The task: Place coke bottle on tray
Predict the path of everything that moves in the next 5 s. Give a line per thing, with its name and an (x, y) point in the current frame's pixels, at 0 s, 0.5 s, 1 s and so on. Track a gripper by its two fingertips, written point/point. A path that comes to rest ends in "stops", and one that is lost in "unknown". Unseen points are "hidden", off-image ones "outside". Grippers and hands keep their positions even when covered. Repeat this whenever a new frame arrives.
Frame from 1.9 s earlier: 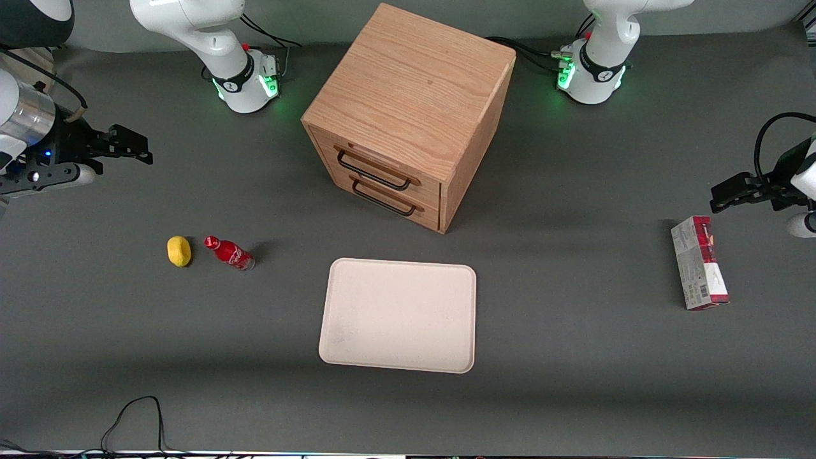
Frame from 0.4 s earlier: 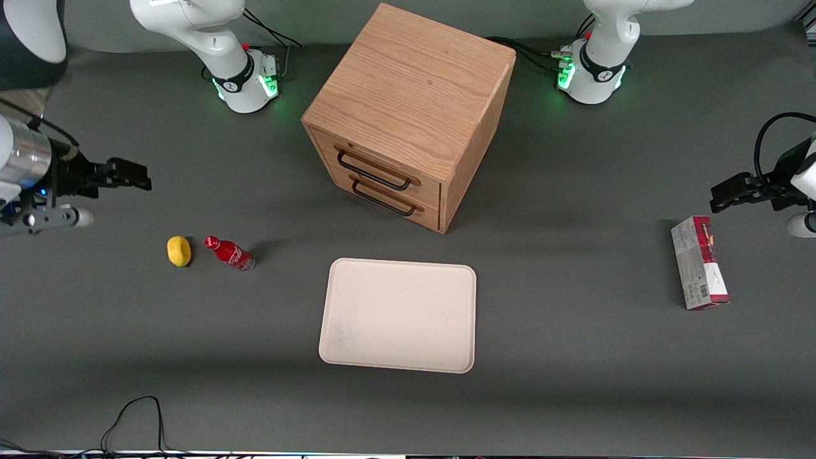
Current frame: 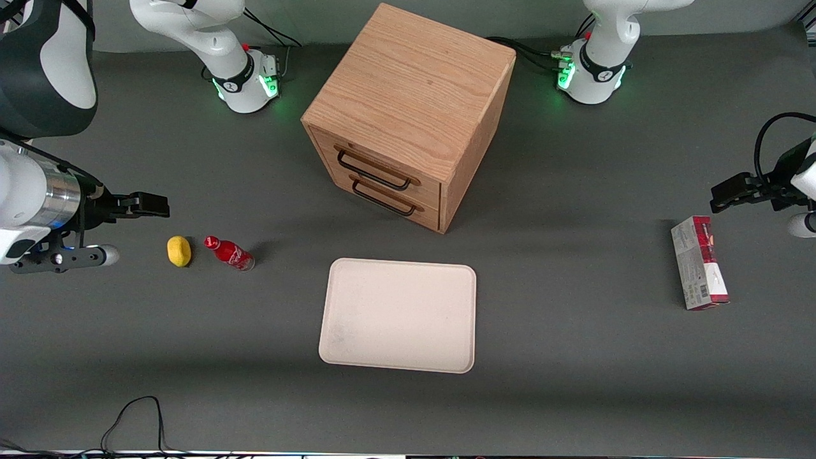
red coke bottle: (231, 254) (231, 254) (231, 254) (231, 254) (231, 254) (231, 254) (231, 254) (231, 254) (216, 240) (183, 211) (175, 211)
gripper: (118, 217)/(167, 212) (119, 209)/(167, 204) (147, 217)/(191, 212) (189, 241)/(227, 236) (202, 242)/(238, 237) (200, 242)/(235, 236) (211, 241)/(224, 240) (211, 241)/(223, 240) (197, 229)/(210, 227) (149, 196)/(164, 194) (140, 197)/(156, 195)

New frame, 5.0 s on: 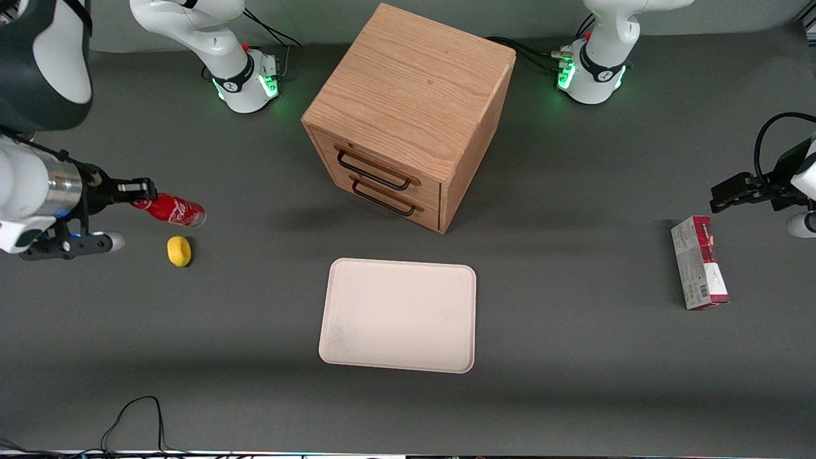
red coke bottle: (172, 209) (259, 273) (306, 316) (324, 330) (327, 331) stops
gripper: (139, 196)/(155, 194) (242, 265)/(255, 268) (289, 303)/(300, 309) (309, 315)/(318, 323) (315, 315)/(324, 324) (317, 315)/(326, 324) (316, 315)/(327, 326) (306, 308)/(333, 334) (306, 308)/(333, 335) (305, 309)/(332, 336) (282, 297)/(314, 320)

